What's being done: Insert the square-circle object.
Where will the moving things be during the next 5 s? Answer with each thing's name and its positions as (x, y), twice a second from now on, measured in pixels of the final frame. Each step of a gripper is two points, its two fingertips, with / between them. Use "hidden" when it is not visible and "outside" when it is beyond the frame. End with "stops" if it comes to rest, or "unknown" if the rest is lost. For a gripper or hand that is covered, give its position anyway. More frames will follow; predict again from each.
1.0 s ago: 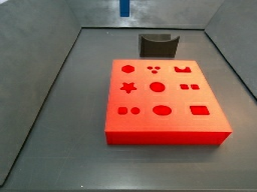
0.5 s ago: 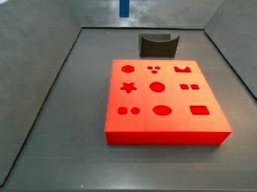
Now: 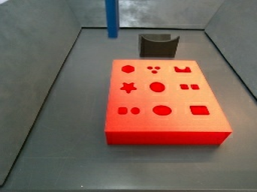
blue square-circle peg: (112, 16) (103, 22) (100, 29) (105, 32) (113, 32) (120, 32) (117, 39) (121, 44) (131, 66) (126, 73) (135, 80)
gripper: outside (114, 9)/(87, 8) (114, 26)/(92, 22) (109, 36)/(94, 28) (112, 31)/(103, 22) (123, 34)/(118, 25) (117, 44)/(118, 32) (120, 49)/(122, 37) (131, 71)/(131, 58) (126, 80)/(125, 66) (136, 87)/(134, 74)

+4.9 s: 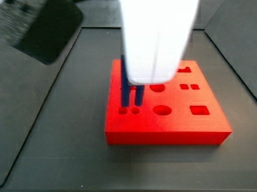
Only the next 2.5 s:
blue square-circle peg: (135, 79) (137, 83) (133, 84) (130, 89) (130, 95) (135, 105)
gripper: (134, 86)/(132, 72) (136, 90)/(134, 76) (133, 91)/(133, 77) (130, 95)/(130, 81) (130, 102)/(130, 88) (133, 112)/(133, 98)

